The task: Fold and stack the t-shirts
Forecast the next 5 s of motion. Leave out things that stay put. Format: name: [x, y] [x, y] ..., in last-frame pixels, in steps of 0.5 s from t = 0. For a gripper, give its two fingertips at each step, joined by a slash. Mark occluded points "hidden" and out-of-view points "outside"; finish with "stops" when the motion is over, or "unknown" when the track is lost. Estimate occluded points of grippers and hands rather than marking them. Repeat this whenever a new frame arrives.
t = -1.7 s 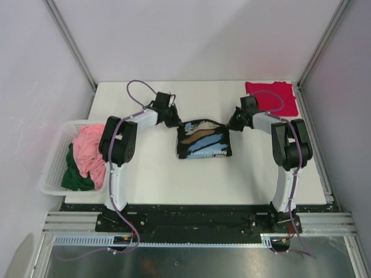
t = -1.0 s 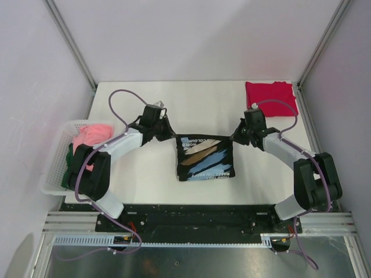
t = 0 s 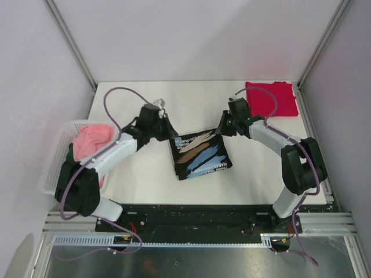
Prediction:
black printed t-shirt: [199, 153] [202, 152] [204, 151] [204, 151] [204, 151] [204, 151] [199, 150] [185, 148] stops
robot's left gripper: [178, 135]/[178, 135] [183, 163]/[183, 163] [183, 159]/[183, 159] [202, 158]/[202, 158] [201, 162]/[201, 162] [214, 158]/[214, 158] [207, 161]/[207, 161] [187, 160]/[187, 160] [198, 163]/[199, 163] stops
robot's right gripper: [217, 132]/[218, 133] [213, 129]/[216, 130] [217, 123]/[222, 125] [224, 155]/[227, 156] [226, 156]/[229, 157] [230, 151]/[234, 153] [232, 153]/[236, 155] [239, 128]/[243, 131] [247, 116]/[251, 118] [252, 107]/[256, 109] [252, 117]/[256, 118]

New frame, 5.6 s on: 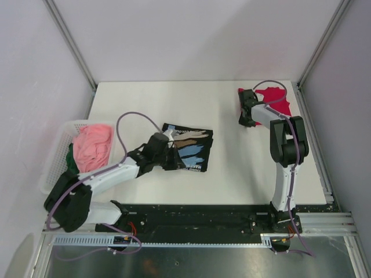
black printed t-shirt: [185, 148] [185, 148] [185, 148] [185, 148] [185, 147] [185, 145] [185, 145] [186, 142] [191, 135] [208, 124] [234, 111]
red folded t-shirt: [265, 106] [248, 122] stops
robot's left gripper: [185, 166]/[185, 166] [171, 166]/[172, 165] [167, 164]/[168, 164] [163, 165]/[164, 164] [155, 163]/[160, 161] [154, 163]/[159, 161] [157, 163]/[160, 162] [160, 158]/[160, 158] [165, 147]/[165, 147] [187, 133]/[187, 133] [215, 119]/[215, 119]
robot's right gripper: [246, 126]/[246, 126] [226, 144]/[229, 146] [209, 139]/[217, 142] [207, 139]/[215, 143] [209, 138]/[210, 138] [209, 133]/[209, 133] [209, 134]/[209, 134] [208, 131]/[209, 132] [207, 117]/[207, 118] [225, 108]/[225, 108] [251, 94]/[252, 94]

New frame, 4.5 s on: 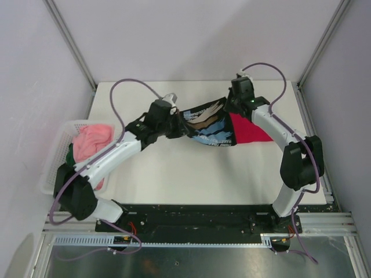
black printed t-shirt: [210, 123] [236, 110] [246, 105] [251, 106] [252, 107] [250, 113] [248, 115] [247, 117] [249, 119] [248, 118] [253, 113]
red folded t-shirt: [248, 123] [248, 123] [248, 123] [248, 123] [248, 123] [248, 123] [248, 123] [248, 123] [250, 124] [250, 123] [255, 119]
robot's left gripper: [188, 132]/[188, 132] [215, 119]/[215, 119] [227, 111]/[227, 111] [230, 111]/[230, 111] [231, 121]/[231, 121] [226, 134]/[226, 134] [219, 141]/[228, 140] [200, 132]/[210, 130] [185, 138]/[195, 136] [176, 139]/[186, 137] [171, 140]/[181, 138]
robot's right gripper: [226, 107]/[227, 107] [252, 93]/[252, 93] [262, 88]/[262, 88] [268, 90]/[269, 90] [269, 91]/[269, 91] [270, 98]/[270, 98] [269, 96]/[276, 101] [259, 126]/[265, 129] [249, 124]/[255, 128] [225, 140]/[231, 143] [226, 133]/[231, 137]

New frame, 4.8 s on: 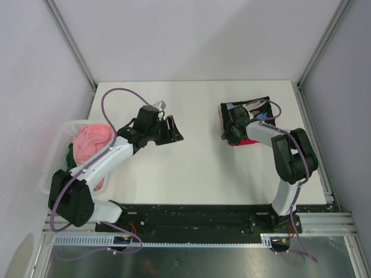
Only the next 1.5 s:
black printed t-shirt: [248, 118] [262, 107] [274, 97] [276, 99]
red folded t-shirt: [250, 123] [262, 112] [273, 102] [275, 102]
robot's right gripper: [224, 139]/[229, 142] [235, 121]/[240, 125] [245, 110]/[250, 113] [256, 116]/[261, 119]

